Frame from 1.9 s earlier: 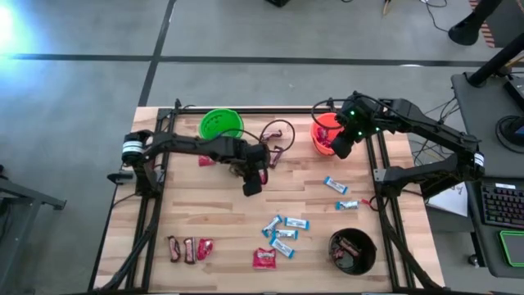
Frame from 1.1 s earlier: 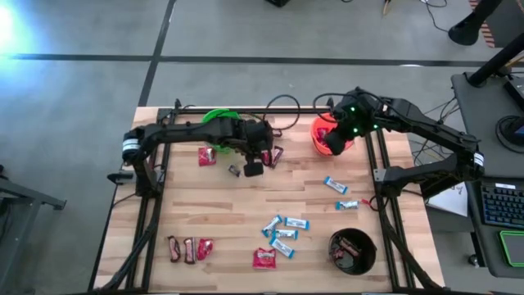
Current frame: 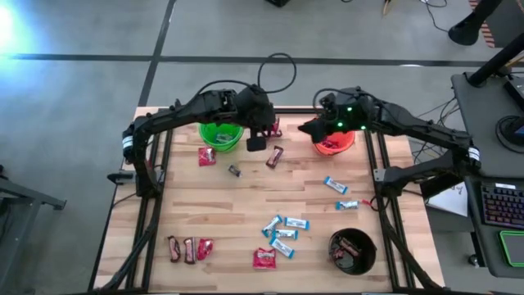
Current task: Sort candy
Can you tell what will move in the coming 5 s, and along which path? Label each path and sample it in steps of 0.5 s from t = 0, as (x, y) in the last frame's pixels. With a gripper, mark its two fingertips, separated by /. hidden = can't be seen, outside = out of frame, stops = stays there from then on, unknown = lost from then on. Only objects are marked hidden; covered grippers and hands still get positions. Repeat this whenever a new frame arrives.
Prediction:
red candy packet: (273, 128) (275, 128) (276, 129) (277, 129) (277, 129) (278, 129) (278, 128) (288, 126) (309, 124) (325, 126) (325, 132)
robot's left gripper: (270, 124)/(270, 124) (272, 123)/(272, 123) (277, 124)/(277, 124) (279, 123)/(279, 123) (279, 123)/(279, 123) (279, 123)/(279, 123) (279, 122)/(279, 123) (274, 121)/(274, 126) (264, 127)/(264, 132) (257, 131)/(256, 136) (256, 130)/(256, 135)
robot's right gripper: (298, 128)/(303, 125) (282, 128)/(286, 125) (280, 123)/(285, 120) (280, 123)/(285, 120) (282, 122)/(283, 122) (282, 123)/(283, 123) (283, 123)/(283, 123) (290, 123)/(290, 123) (310, 123)/(311, 123) (328, 124)/(329, 124) (336, 127)/(336, 127)

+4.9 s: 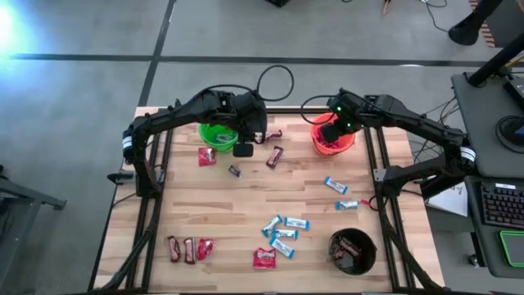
robot's left gripper: (256, 130)/(256, 135) (256, 130)/(256, 135) (257, 130)/(256, 135) (259, 129)/(259, 134) (270, 129)/(271, 134) (273, 136)/(275, 140) (273, 145)/(277, 149) (270, 153)/(276, 158) (272, 152)/(279, 159) stops
robot's right gripper: (336, 127)/(336, 127) (336, 128)/(336, 127) (336, 128)/(336, 128) (334, 129)/(339, 126) (340, 130)/(345, 127) (342, 131)/(350, 127) stops

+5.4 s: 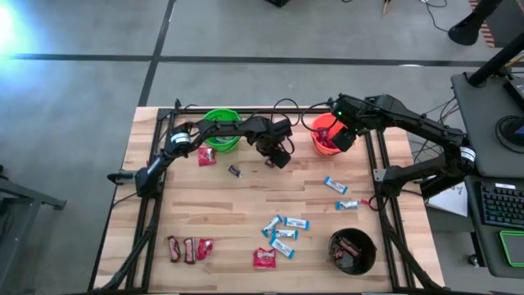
brown candy bar: (274, 157) (274, 157) hidden (273, 125) (274, 120) (276, 113) (278, 105) (281, 103) (284, 105) (286, 108) (287, 110)
robot's left gripper: (271, 156)/(276, 160) (273, 159)/(273, 159) (270, 155)/(270, 155) (265, 135)/(265, 135) (262, 127)/(262, 127) (266, 114)/(266, 114) (273, 109)/(273, 109) (280, 106)/(281, 106) (284, 109)/(284, 109) stops
robot's right gripper: (345, 133)/(352, 126) (345, 133)/(352, 126) (338, 137)/(344, 131) (329, 138)/(335, 133) (310, 133)/(316, 128) (296, 117)/(301, 113) (290, 102)/(294, 99) (289, 103)/(294, 101) (285, 102)/(289, 99) (283, 105)/(287, 103) (284, 106)/(285, 105)

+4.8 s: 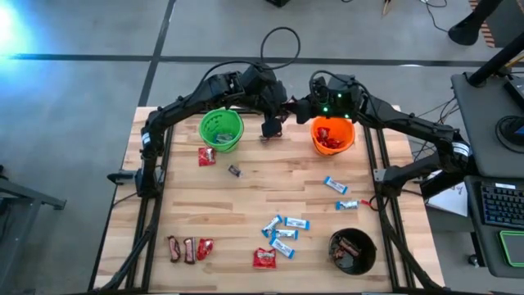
brown candy bar: (287, 110) (289, 111) (298, 117) (319, 140) (336, 164) (340, 187) (342, 208) (346, 229) (355, 247) (355, 252) (350, 254)
robot's left gripper: (286, 110)/(286, 111) (287, 109)/(287, 111) (279, 105)/(281, 114) (262, 113)/(263, 123) (256, 117)/(257, 127) (254, 118)/(255, 128) (252, 117)/(253, 128) stops
robot's right gripper: (283, 106)/(285, 105) (285, 105)/(286, 105) (296, 112)/(297, 111) (323, 138)/(324, 138) (331, 155)/(332, 154) (335, 181)/(336, 180) (336, 202)/(338, 201) (341, 220)/(342, 219) (353, 239)/(354, 238) (358, 244)/(359, 242) (359, 246)/(365, 243)

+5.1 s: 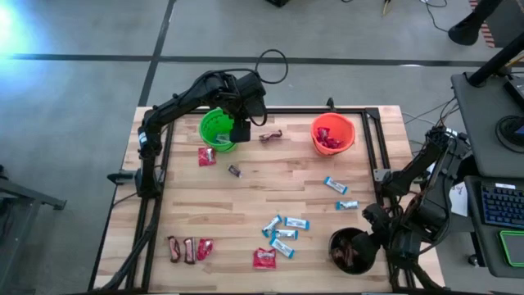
robot's left gripper: (248, 115)/(248, 126) (247, 118)/(248, 128) (253, 135)/(252, 145) (252, 155)/(251, 165) (255, 174)/(255, 184) (259, 192)/(259, 202) (274, 210)/(276, 219) (278, 222)/(280, 228) (273, 219)/(277, 225) stops
robot's right gripper: (359, 247)/(365, 243) (340, 226)/(345, 222) (334, 213)/(338, 208) (330, 195)/(334, 190) (334, 181)/(338, 176) (334, 180)/(338, 174) (337, 180)/(341, 174) (340, 178)/(344, 171) (340, 183)/(343, 176) stops

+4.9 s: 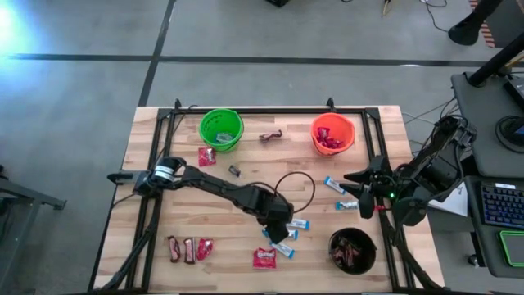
blue and white candy bar: (272, 225) (272, 227) (272, 227) (272, 226) (268, 221) (266, 206) hidden (266, 162) (264, 145) (255, 117) (245, 99)
robot's left gripper: (272, 221)/(276, 226) (270, 221)/(274, 227) (271, 228)/(274, 233) (272, 228)/(272, 229) (267, 222)/(267, 222) (265, 205)/(265, 206) (264, 190)/(264, 190) (263, 171)/(263, 171) (258, 148)/(258, 148) (248, 123)/(248, 123) (236, 105)/(236, 105)

